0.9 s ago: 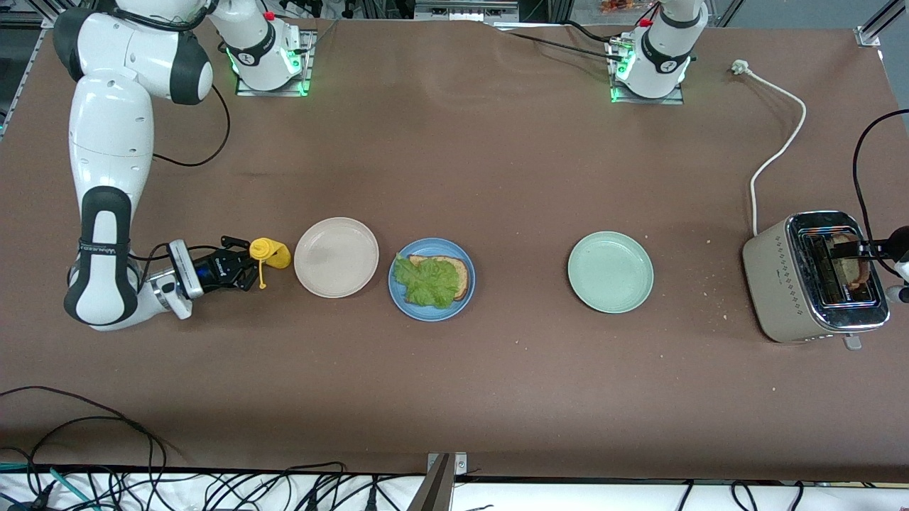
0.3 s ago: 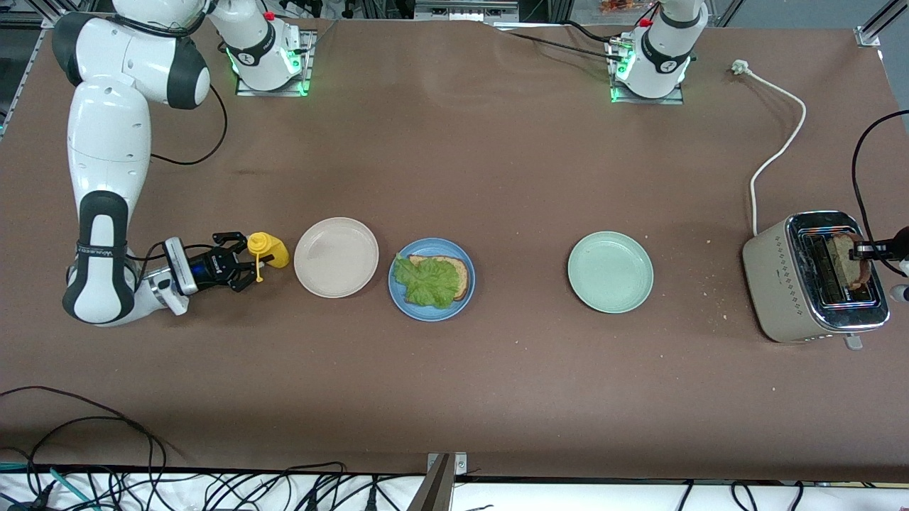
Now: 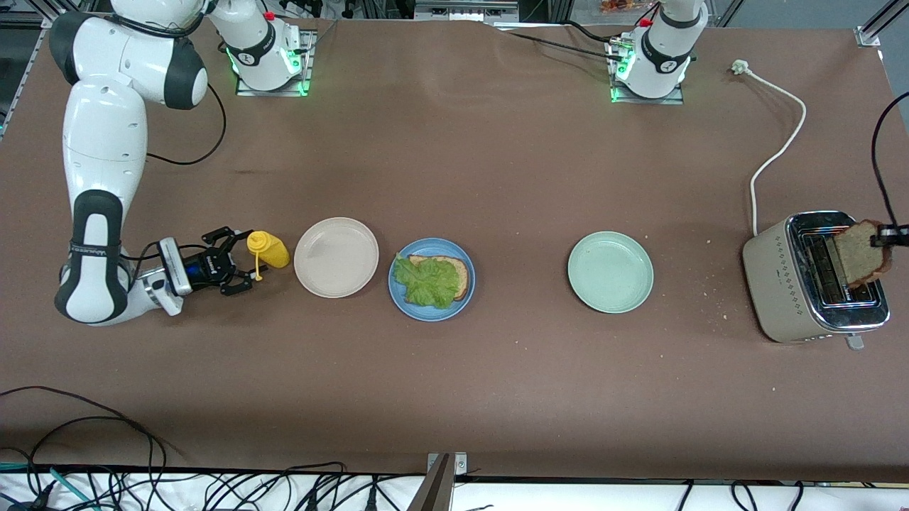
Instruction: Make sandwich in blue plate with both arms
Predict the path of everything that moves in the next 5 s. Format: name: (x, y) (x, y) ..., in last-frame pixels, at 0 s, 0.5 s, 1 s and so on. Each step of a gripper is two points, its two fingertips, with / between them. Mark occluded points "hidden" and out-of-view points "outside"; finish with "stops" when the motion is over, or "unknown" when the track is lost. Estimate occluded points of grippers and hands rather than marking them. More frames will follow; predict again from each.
toasted bread slice: (861, 254) (887, 221) (844, 228) (729, 238) (614, 248) (510, 253) (442, 257) (415, 260) (414, 262) (417, 264) (423, 265)
robot's left gripper: (874, 242)/(881, 242) outside (874, 212)/(879, 212) (763, 223)/(768, 224) (635, 238)/(639, 239) (520, 240)/(523, 240) (444, 248)/(447, 248) (428, 250)/(431, 251) (423, 249)/(426, 250) (432, 261)/(441, 262) (466, 277)/(495, 285)
robot's right gripper: (267, 264)/(255, 232) (230, 278)/(220, 241) (207, 285)/(198, 247) (163, 251)/(152, 214) (114, 241)/(120, 204) (69, 186)/(104, 163) (95, 175)/(143, 169) (119, 185)/(168, 182) (108, 181)/(158, 174) (127, 188)/(175, 180) (143, 183)/(189, 173)

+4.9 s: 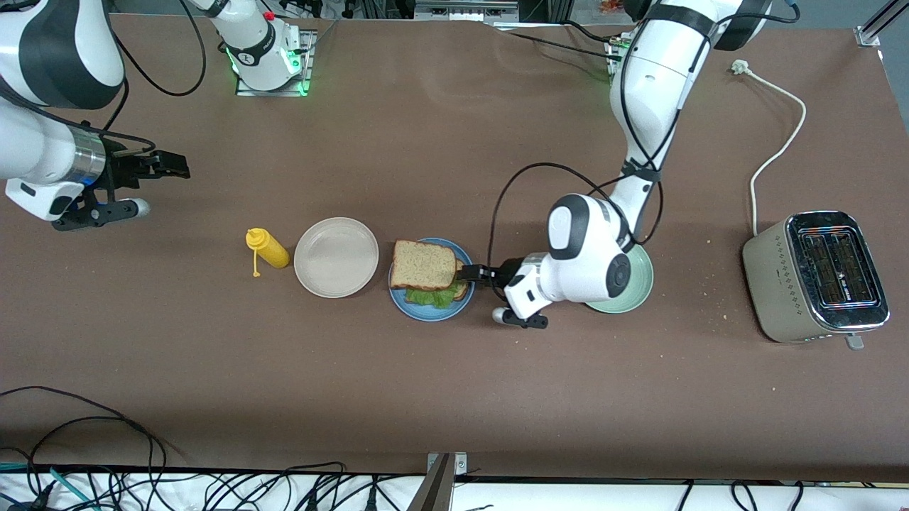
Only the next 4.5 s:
robot's left gripper: (455, 274)/(480, 279) (489, 288)/(518, 295) (567, 296)/(600, 308) (639, 250)/(678, 266) (709, 175)/(761, 196) (738, 146)/(796, 163) (737, 145)/(795, 153) (744, 148)/(803, 154) (749, 156)/(808, 162) (749, 156)/(808, 163)
robot's right gripper: (138, 183)/(184, 173) (157, 184)/(203, 173) (164, 183)/(210, 170) (108, 202)/(163, 197) (78, 212)/(133, 214) (65, 196)/(118, 200) (76, 168)/(130, 169) (81, 170)/(137, 171) stops

